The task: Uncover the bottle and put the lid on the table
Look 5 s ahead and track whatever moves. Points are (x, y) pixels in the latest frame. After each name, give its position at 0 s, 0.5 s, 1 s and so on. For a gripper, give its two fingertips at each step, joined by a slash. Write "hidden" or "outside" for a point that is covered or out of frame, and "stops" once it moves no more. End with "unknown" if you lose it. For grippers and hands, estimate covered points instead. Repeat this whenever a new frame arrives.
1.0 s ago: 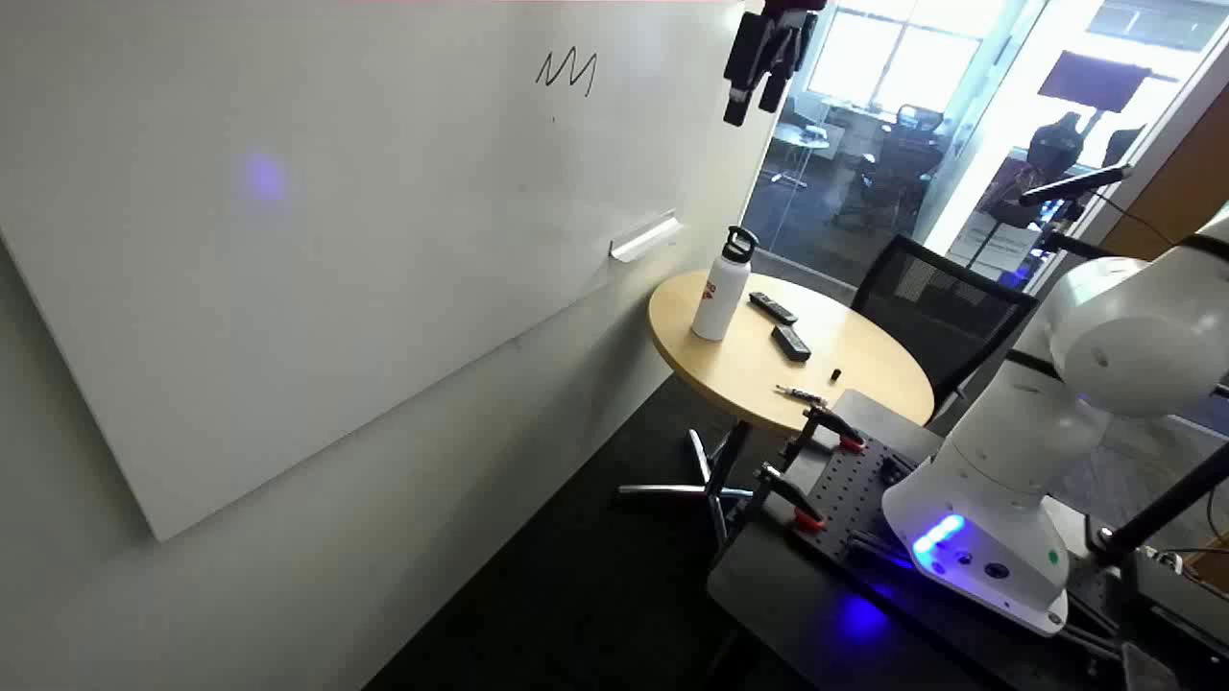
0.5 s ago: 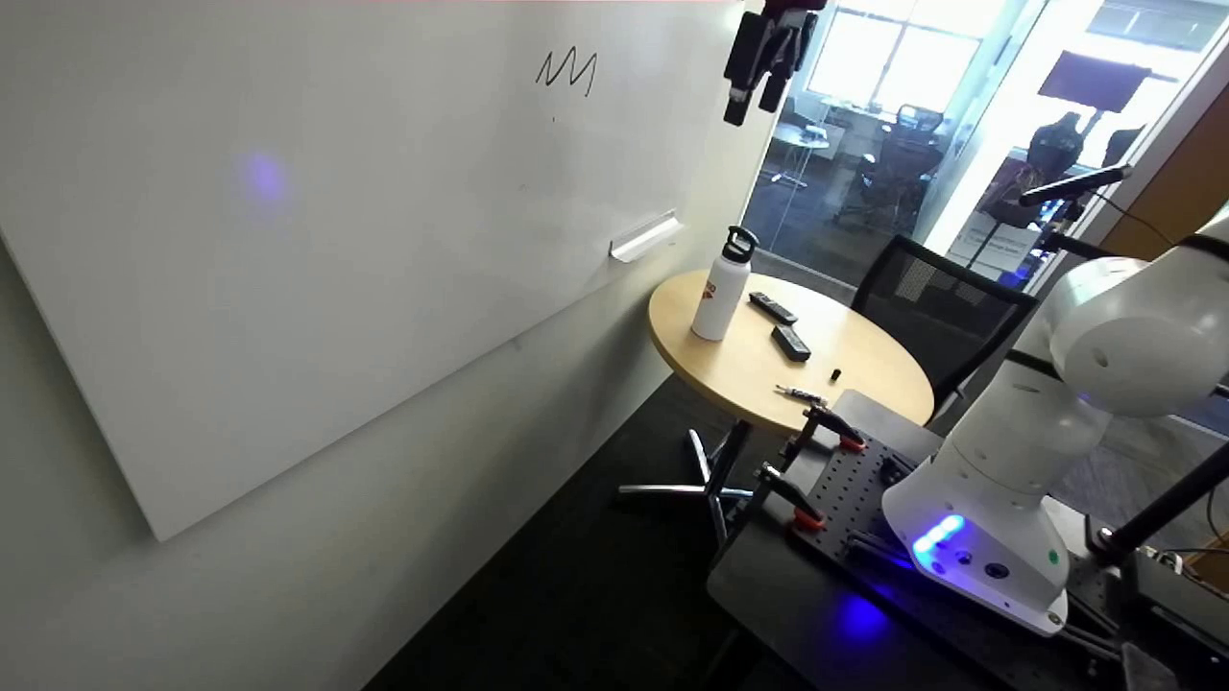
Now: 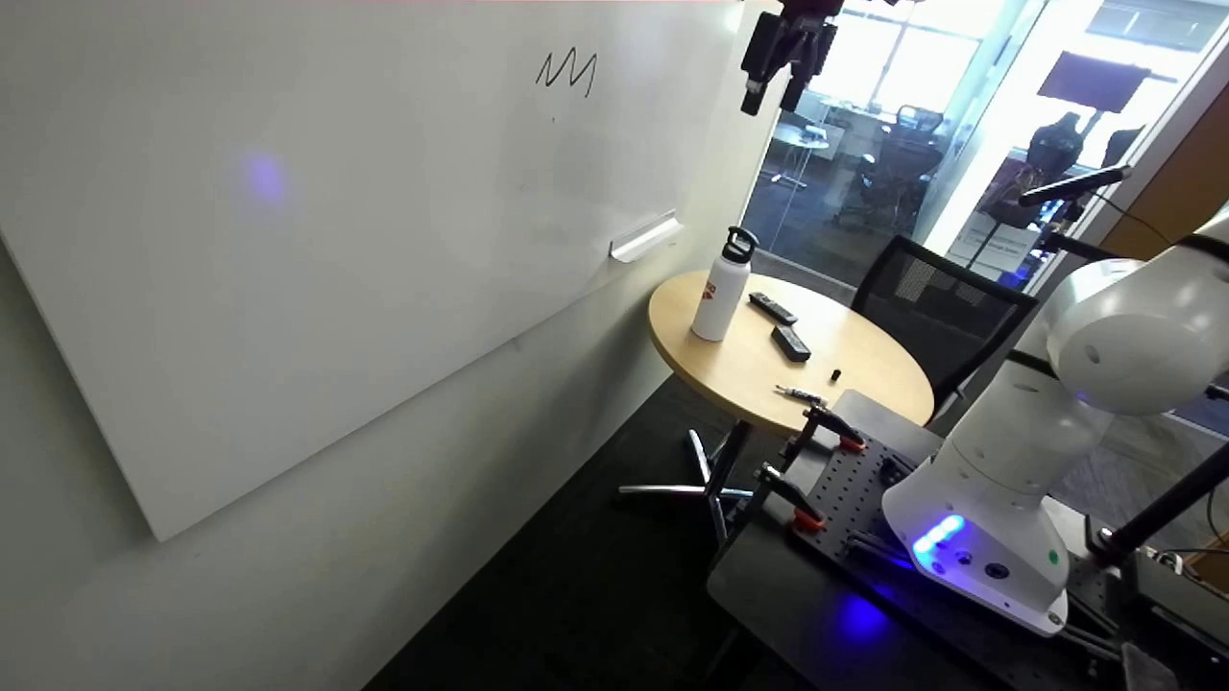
gripper: (783, 108)/(748, 111) (811, 139)/(773, 138) (822, 176)/(784, 174) (821, 175)/(783, 174) (811, 191)/(777, 195) (785, 210)/(760, 217) (779, 212)/(755, 220) (762, 227)/(740, 232) (755, 226)/(733, 231) (742, 231)/(732, 233) (738, 232)/(733, 233)

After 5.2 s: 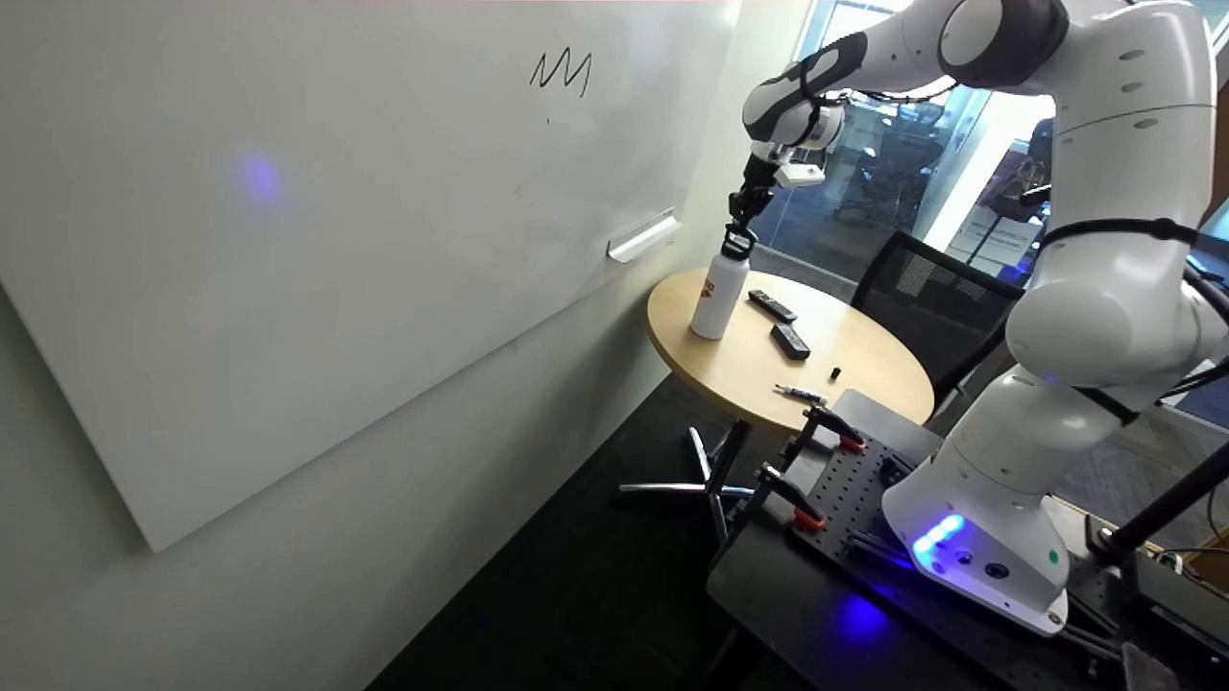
black bottle lid: (739, 242) (742, 235) (766, 223) (799, 237) (818, 255) (801, 276) (767, 305) (750, 331) (751, 349) (744, 357) (736, 364)
gripper: (740, 231)/(735, 232) (744, 225)/(739, 226) (763, 207)/(758, 208) (800, 226)/(795, 227) (818, 250)/(814, 253) (806, 257)/(803, 260) (766, 286)/(763, 290) (743, 320)/(741, 325) (749, 339)/(748, 344) (747, 354)/(747, 359) (741, 354)/(740, 359)

